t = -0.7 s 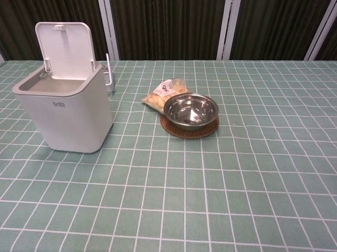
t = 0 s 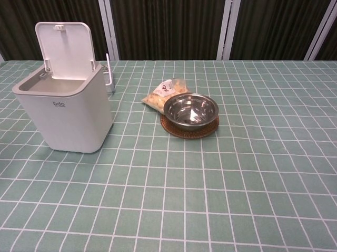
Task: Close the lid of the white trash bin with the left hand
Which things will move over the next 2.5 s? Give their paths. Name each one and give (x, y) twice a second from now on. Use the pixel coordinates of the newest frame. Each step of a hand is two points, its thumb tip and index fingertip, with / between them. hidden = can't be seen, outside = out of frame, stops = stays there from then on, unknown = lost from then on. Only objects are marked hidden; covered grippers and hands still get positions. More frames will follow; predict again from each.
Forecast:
white trash bin lid: (66, 51) (66, 51) (61, 56) (56, 67) (58, 78) (58, 78)
left hand: outside (22, 4)/(54, 6) (21, 27)/(53, 33) (4, 54)/(39, 63) (1, 74)/(37, 85) outside

